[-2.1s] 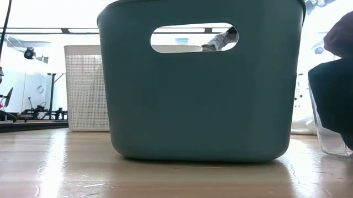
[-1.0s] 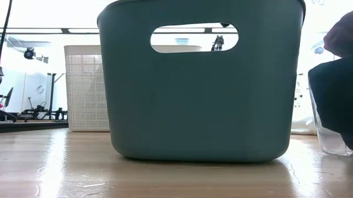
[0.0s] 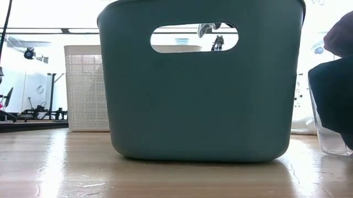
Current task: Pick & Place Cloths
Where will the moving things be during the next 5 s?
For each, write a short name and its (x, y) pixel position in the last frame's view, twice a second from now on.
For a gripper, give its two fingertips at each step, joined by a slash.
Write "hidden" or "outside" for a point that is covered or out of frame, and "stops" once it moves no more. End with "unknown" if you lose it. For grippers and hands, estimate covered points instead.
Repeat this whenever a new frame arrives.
cream cloth: (302, 124) (302, 124) (302, 124) (302, 124) (302, 124) (302, 124) (302, 124) (302, 125) (301, 119) (291, 103) (244, 57)
right gripper: (216, 27)/(232, 26) (213, 28)/(231, 31) (210, 29)/(230, 36) (209, 30)/(230, 38) (210, 30)/(231, 37) outside (297, 91)/(309, 99) (301, 123)/(314, 117) (301, 110)/(309, 105) (296, 91)/(302, 88) outside

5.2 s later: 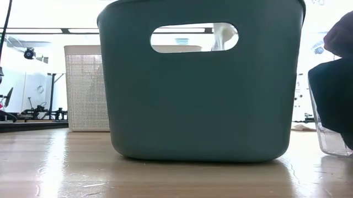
cream cloth: (225, 38) (214, 39) hidden hidden hidden hidden hidden hidden hidden hidden hidden
white cloth: (299, 128) (299, 128) (299, 128) (299, 128) (299, 128) (299, 128) (299, 128) (299, 125) (298, 118) (297, 111) (282, 89)
right gripper: outside outside (211, 27)/(231, 27) outside outside outside (291, 95)/(311, 105) (291, 102)/(312, 107) (293, 94)/(309, 96) (295, 85)/(305, 85) (297, 80)/(303, 79)

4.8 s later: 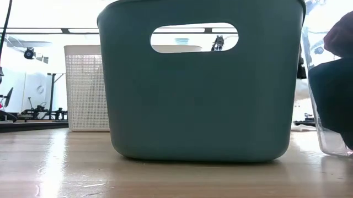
white cloth: (297, 107) (260, 61) (231, 33) (200, 26) (210, 28) (208, 34) (204, 37) (197, 40) hidden hidden hidden

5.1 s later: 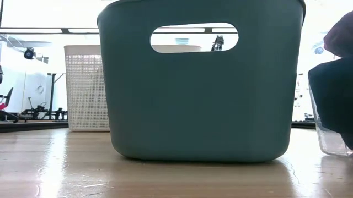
left gripper: outside outside outside (97, 0)/(87, 14) (94, 1)/(83, 21) (89, 3)/(78, 33) (85, 4)/(73, 45) (92, 24)/(72, 57) (90, 35)/(71, 65) (91, 38)/(70, 66) (91, 41)/(70, 68)
right gripper: outside outside outside outside outside outside (303, 14)/(312, 45) (296, 28)/(309, 55) (284, 44)/(298, 74) (283, 48)/(298, 77) (283, 51)/(298, 80)

